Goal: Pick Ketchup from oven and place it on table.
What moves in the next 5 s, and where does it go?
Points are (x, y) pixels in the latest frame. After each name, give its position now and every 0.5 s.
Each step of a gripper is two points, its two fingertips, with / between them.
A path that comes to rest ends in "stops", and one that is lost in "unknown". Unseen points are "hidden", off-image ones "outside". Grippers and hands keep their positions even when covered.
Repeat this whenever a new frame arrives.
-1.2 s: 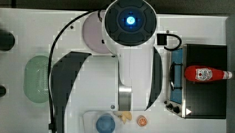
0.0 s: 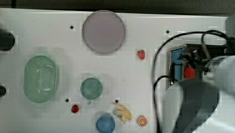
red ketchup bottle: (207, 74) (207, 74) (207, 74) (206, 74) (207, 74) (205, 65) (191, 47) hidden hidden hidden (127, 72)
gripper: (196, 83)/(184, 59) (214, 87)/(209, 66) (212, 83)/(210, 63) (208, 84)/(208, 66) (204, 81)/(203, 67) (208, 81)/(204, 66) (198, 57)/(186, 43) (144, 52)/(129, 44) (123, 68)/(111, 63) (122, 74)/(111, 69) (133, 82)/(122, 75)

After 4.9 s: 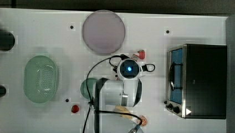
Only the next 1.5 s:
red ketchup bottle: (126, 71) (130, 75) hidden (130, 75)
gripper: (130, 78)/(120, 73) (133, 84)/(120, 76) (134, 69)/(119, 55) (152, 67)/(133, 46)

